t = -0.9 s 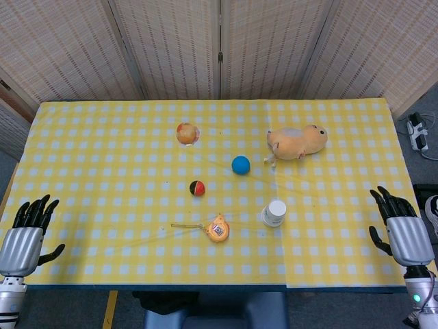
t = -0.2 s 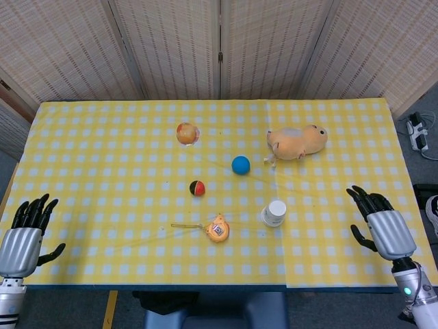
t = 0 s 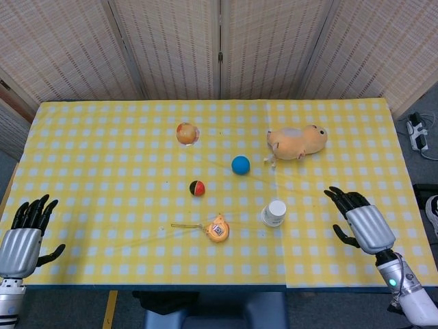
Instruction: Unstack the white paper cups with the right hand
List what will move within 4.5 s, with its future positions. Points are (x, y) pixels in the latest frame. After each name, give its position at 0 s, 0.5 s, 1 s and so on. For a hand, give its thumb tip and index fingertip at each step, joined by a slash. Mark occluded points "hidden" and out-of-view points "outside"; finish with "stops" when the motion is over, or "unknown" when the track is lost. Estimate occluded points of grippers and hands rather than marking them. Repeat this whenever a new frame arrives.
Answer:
white paper cup: (274, 213) (274, 213) (274, 213) (274, 213) (274, 213) (275, 210) (283, 195) (307, 198) (298, 210) (296, 212)
left robot hand: (64, 245)/(58, 200) (62, 249)/(55, 204) (63, 251)/(58, 206) (63, 251)/(57, 206) (62, 252)/(56, 207) (62, 252)/(56, 207) (63, 252)/(58, 206) (66, 252)/(62, 207) stops
right robot hand: (335, 225)/(324, 191) (296, 222)/(281, 195) (289, 220)/(274, 195) (284, 219)/(269, 197) (281, 218)/(268, 202) (282, 215)/(270, 199) (292, 205)/(280, 186) (315, 206)/(305, 187) (305, 217)/(296, 199) (302, 218)/(292, 201)

